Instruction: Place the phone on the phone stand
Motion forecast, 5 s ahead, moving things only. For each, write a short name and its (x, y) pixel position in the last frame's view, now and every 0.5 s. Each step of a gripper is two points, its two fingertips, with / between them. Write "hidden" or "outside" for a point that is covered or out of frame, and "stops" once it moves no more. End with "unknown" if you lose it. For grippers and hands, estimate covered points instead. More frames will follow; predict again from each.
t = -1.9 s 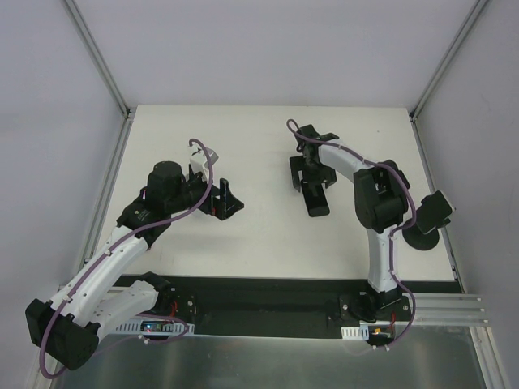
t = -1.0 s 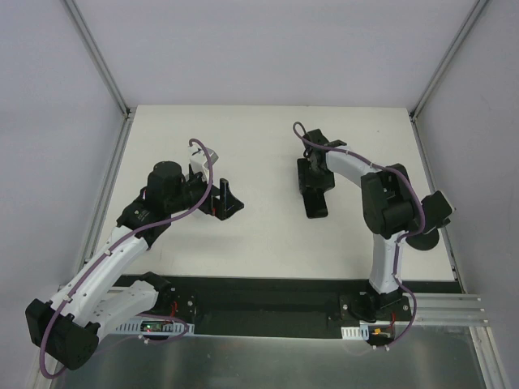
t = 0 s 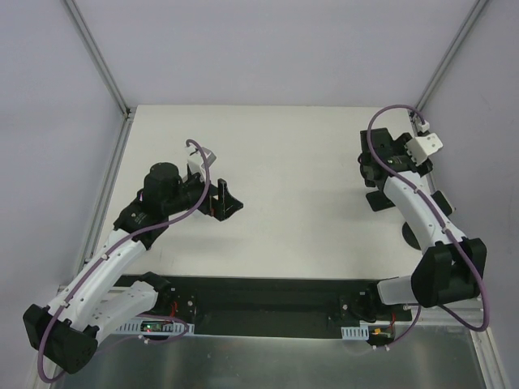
silver phone stand: hidden hidden hidden hidden hidden (193, 199) (193, 199) (193, 199) (204, 192) (235, 200) (248, 209)
robot's left gripper: (222, 190)/(243, 203) (222, 191)/(243, 203) (223, 191)/(243, 204) (223, 192)/(244, 204) (223, 192)/(244, 204) (199, 184)/(225, 191) (164, 196)/(191, 183) (174, 193)/(196, 183) (199, 189)/(203, 187) (232, 200)/(232, 200) (223, 210)/(245, 212)
robot's right gripper: (407, 157)/(419, 175) (407, 160)/(417, 177) (406, 167)/(415, 184) (405, 169)/(414, 186) (402, 163)/(420, 184) (295, 174)/(323, 171) (232, 223)/(249, 208) (254, 235)/(273, 220) (258, 238)/(277, 222) (262, 238)/(282, 223) (264, 235)/(283, 217)

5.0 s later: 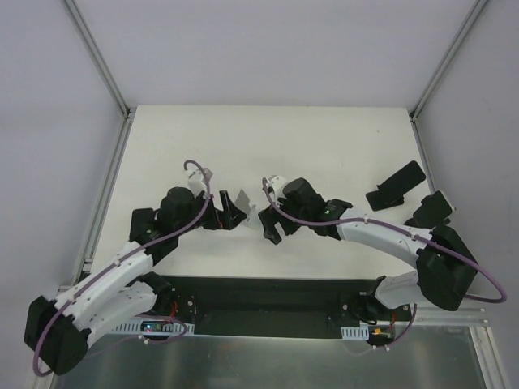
silver phone stand: (248, 209) (248, 209) (248, 209) (280, 184) (313, 178) (346, 172) (369, 168) stops
robot's left gripper: (223, 211)/(245, 213) (160, 192)/(189, 189) (158, 194)/(190, 194) (162, 196)/(194, 196) (164, 195)/(195, 195) (168, 194)/(198, 195) (167, 195)/(197, 194) (165, 210)/(193, 201) (127, 220)/(143, 194) (117, 238)/(124, 211) (136, 239)/(144, 212)
robot's right gripper: (265, 235)/(283, 218) (234, 215)/(248, 194) (232, 216)/(241, 197) (268, 172)/(287, 167) (371, 137)/(383, 151) (374, 151)/(383, 165) (373, 151)/(389, 168) (379, 127)/(402, 143) (244, 203)/(272, 193) (264, 211)/(293, 201) (306, 187)/(335, 186)

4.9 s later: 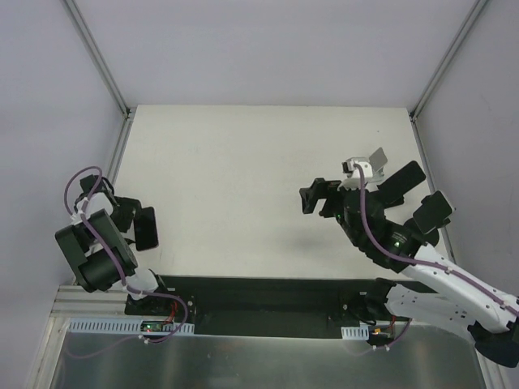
purple-edged black phone: (145, 229) (165, 220) (165, 220) (165, 220) (164, 220) (164, 221) (163, 221) (189, 213) (221, 209) (234, 208) (268, 195)
robot's left gripper: (133, 240)/(141, 213) (166, 233)/(180, 208) (162, 233)/(178, 210) (163, 227)/(174, 202) (155, 231)/(165, 208) (159, 232)/(167, 210) (159, 231)/(164, 213) (181, 216)/(191, 200) (217, 214)/(228, 202) (226, 213)/(237, 203) (252, 203)/(257, 202)
robot's right gripper: (302, 189)/(331, 187) (315, 186)/(345, 186) (314, 189)/(343, 189) (323, 188)/(353, 190) (324, 188)/(354, 190) (323, 188)/(353, 191) (323, 189)/(353, 191) (295, 204)/(322, 200) (235, 228)/(255, 220) (237, 223)/(238, 223) (271, 213)/(271, 212)

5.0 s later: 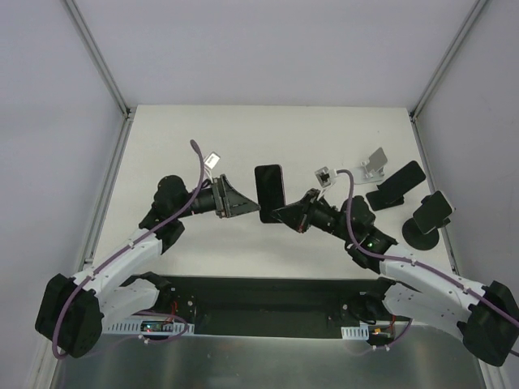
purple-edged black phone: (270, 194) (272, 194) (262, 198) (254, 202) (252, 203) (251, 204) (326, 178) (381, 157) stops
robot's left gripper: (255, 205)/(259, 205) (270, 205)/(270, 207) (263, 205)/(263, 206) (253, 211)/(254, 211) (251, 212)/(251, 213) (250, 213)/(251, 214) (224, 190)/(247, 199) (217, 194)/(242, 202) (220, 195)/(245, 204) stops
robot's right gripper: (271, 211)/(272, 211) (271, 213)/(272, 213) (270, 210)/(286, 205) (247, 181)/(276, 180) (237, 194)/(267, 191) (239, 194)/(263, 192) (309, 165)/(331, 173) (384, 142)/(398, 159) (385, 138)/(395, 155) (387, 142)/(396, 160) (384, 144)/(393, 161)

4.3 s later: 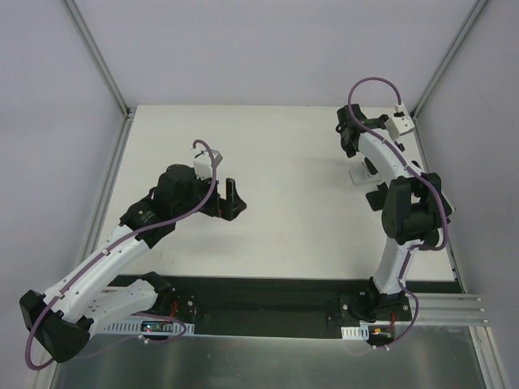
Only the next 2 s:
robot's right gripper: (386, 140)/(395, 158) (386, 145)/(394, 163) (384, 143)/(393, 161) (383, 138)/(399, 158) (330, 147)/(361, 152)

